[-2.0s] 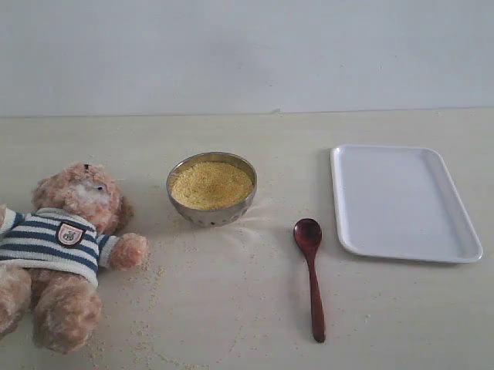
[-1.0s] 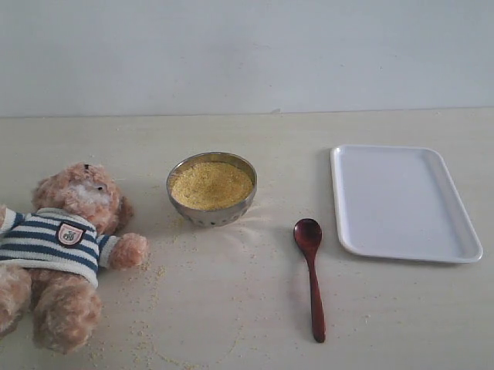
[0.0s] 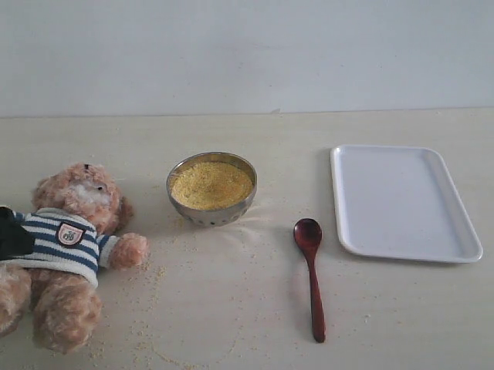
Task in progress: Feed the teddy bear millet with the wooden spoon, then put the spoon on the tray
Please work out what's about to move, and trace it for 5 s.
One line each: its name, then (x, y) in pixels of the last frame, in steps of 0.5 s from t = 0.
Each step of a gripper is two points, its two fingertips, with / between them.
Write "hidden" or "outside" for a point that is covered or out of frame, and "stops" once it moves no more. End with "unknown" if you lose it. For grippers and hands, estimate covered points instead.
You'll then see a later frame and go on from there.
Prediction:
teddy bear in striped sweater: (62, 253) (65, 241) (59, 166) (66, 203) (68, 227) (58, 194) (45, 146) stops
robot's left gripper: outside/(35, 240) (47, 260)/(84, 242) (44, 177)/(58, 165) (62, 204)/(75, 194) (82, 240)/(87, 227) (61, 202)/(69, 193) (29, 154)/(40, 144) (33, 151)/(42, 142) stops
robot's right gripper: outside outside outside outside outside outside outside outside outside (396, 180)/(397, 179) (348, 229)/(384, 215)

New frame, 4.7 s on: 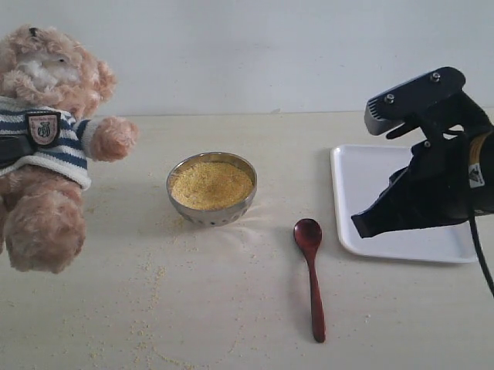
dark red wooden spoon: (312, 271) (312, 271) (312, 271) (312, 271) (312, 271) (311, 270) (311, 245) (309, 139) (246, 51) (242, 77) (249, 62)
robot's right gripper: (386, 200)/(394, 196) (348, 256)/(383, 245) (323, 298)/(357, 281) (298, 297)/(331, 279) (289, 293)/(322, 276) (300, 324)/(331, 308) (315, 299)/(328, 294) (344, 180)/(356, 170) (291, 74)/(294, 58) (278, 106)/(279, 92) (342, 63)/(347, 49)

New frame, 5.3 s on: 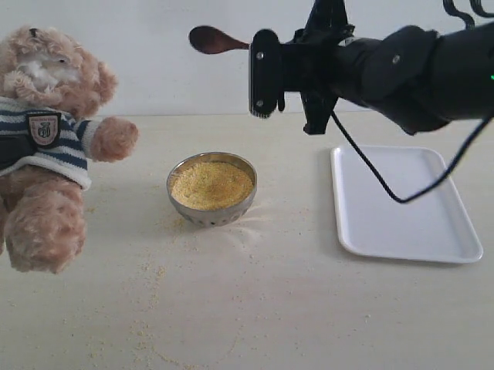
dark red wooden spoon: (242, 46) (247, 38) hidden (269, 54) (259, 80) (253, 129) (249, 150) (246, 164) (235, 173) (234, 177) (233, 180)
robot's right gripper: (296, 69)/(297, 54) (284, 62)/(289, 50) (293, 31)/(299, 18) (303, 72)/(309, 60) (311, 76)/(311, 62) (292, 126)/(289, 114) (287, 150)/(283, 138) (288, 164)/(283, 153) (276, 166)/(271, 155) (273, 172)/(269, 161) (273, 181)/(270, 169)

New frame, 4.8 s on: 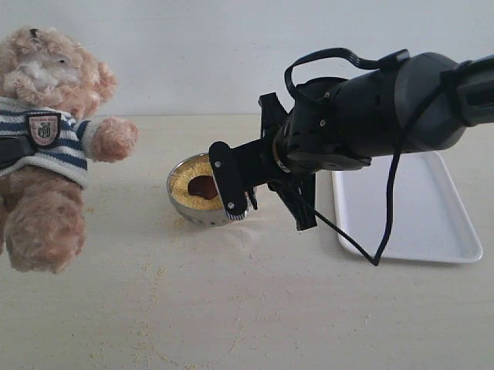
dark red wooden spoon: (233, 179) (232, 182) (230, 183) (230, 185) (229, 187) (230, 185) (237, 176) (234, 180) (232, 186) (232, 191) (231, 196)
robot's right gripper: (274, 178)/(270, 166) (272, 183)/(270, 171) (270, 186)/(269, 174) (269, 190)/(268, 178) (270, 195)/(269, 183) (267, 196)/(268, 184) (271, 189)/(272, 177) (272, 186)/(271, 174) (270, 203)/(270, 190) (268, 204)/(270, 191) (266, 209)/(268, 197)

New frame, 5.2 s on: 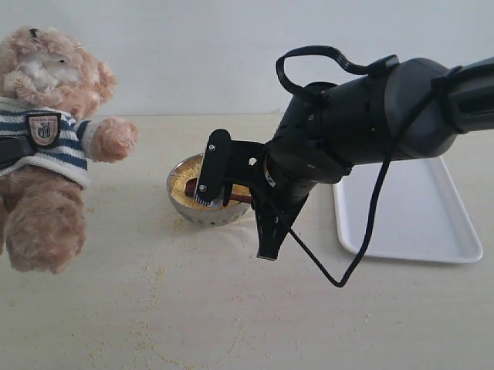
teddy bear in striped sweater: (46, 144) (46, 144) (46, 144) (46, 144) (46, 144) (46, 144) (46, 144) (48, 150) (59, 207) (65, 216) (63, 213)
dark red wooden spoon: (231, 196) (227, 197) (226, 197) (229, 196) (238, 183) (245, 170) (247, 166) (235, 160) (205, 128) (124, 125) (119, 145)
robot's left gripper: (33, 152)/(42, 143) (33, 152)/(42, 143) (33, 152)/(42, 143) (33, 152)/(42, 143) (33, 152)/(42, 143) (33, 152)/(42, 143) (33, 152)/(42, 143) (34, 156)/(44, 147) (47, 223)/(58, 208) (68, 233)/(74, 215) (71, 228)/(75, 209)
robot's right gripper: (266, 210)/(268, 198) (263, 214)/(266, 202) (258, 217)/(263, 205) (260, 216)/(265, 205) (267, 217)/(274, 207) (276, 197)/(283, 188) (277, 190)/(284, 181) (265, 179)/(273, 170) (236, 148)/(245, 141) (149, 149)/(158, 139) (158, 157)/(162, 143)

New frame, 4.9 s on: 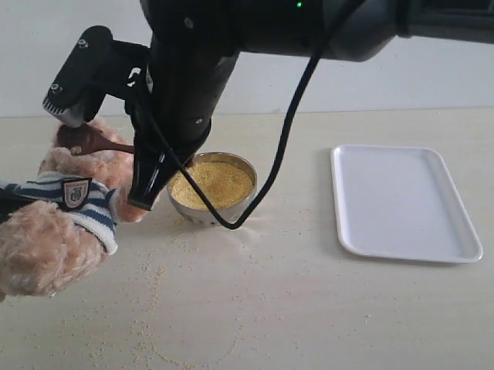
teddy bear in striped sweater: (63, 213) (63, 212) (64, 211) (66, 205) (66, 202) stops
dark red wooden spoon: (116, 147) (130, 134) (140, 128) (181, 102) (230, 129) (245, 164) (237, 185) (232, 190) stops
robot's left gripper: (70, 228)/(75, 210) (71, 227)/(76, 209) (71, 226)/(76, 208) (70, 220)/(75, 204) (69, 217)/(74, 201) stops
robot's right gripper: (158, 166)/(164, 153) (166, 140)/(167, 124) (174, 148)/(176, 133) (224, 99)/(229, 84) (289, 125)/(291, 112) (274, 173)/(274, 161) (263, 194)/(265, 182) (258, 201)/(262, 189) (253, 208)/(258, 198) (249, 211)/(256, 200) (245, 214)/(252, 204)

